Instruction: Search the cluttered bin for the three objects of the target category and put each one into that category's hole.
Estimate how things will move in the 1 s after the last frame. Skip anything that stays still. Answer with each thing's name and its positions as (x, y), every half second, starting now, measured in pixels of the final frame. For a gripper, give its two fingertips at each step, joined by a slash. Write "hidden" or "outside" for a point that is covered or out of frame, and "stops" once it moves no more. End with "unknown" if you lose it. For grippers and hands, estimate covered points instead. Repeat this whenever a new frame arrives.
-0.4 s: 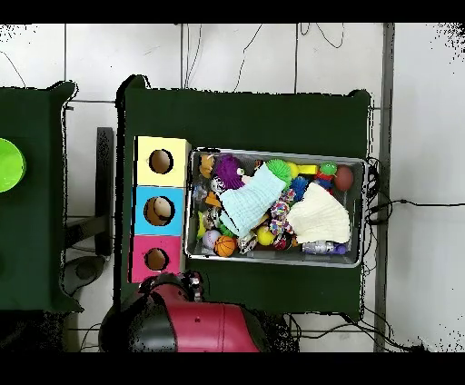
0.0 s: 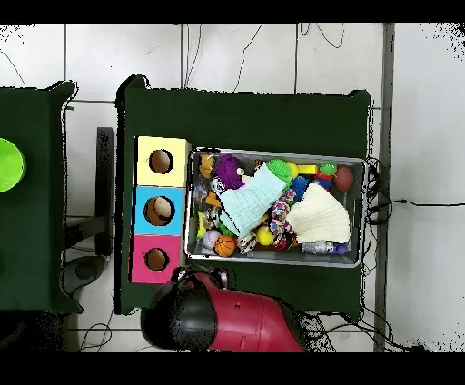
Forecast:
gripper: (200, 267)/(216, 267) (212, 262)/(228, 263) (218, 256)/(234, 256)

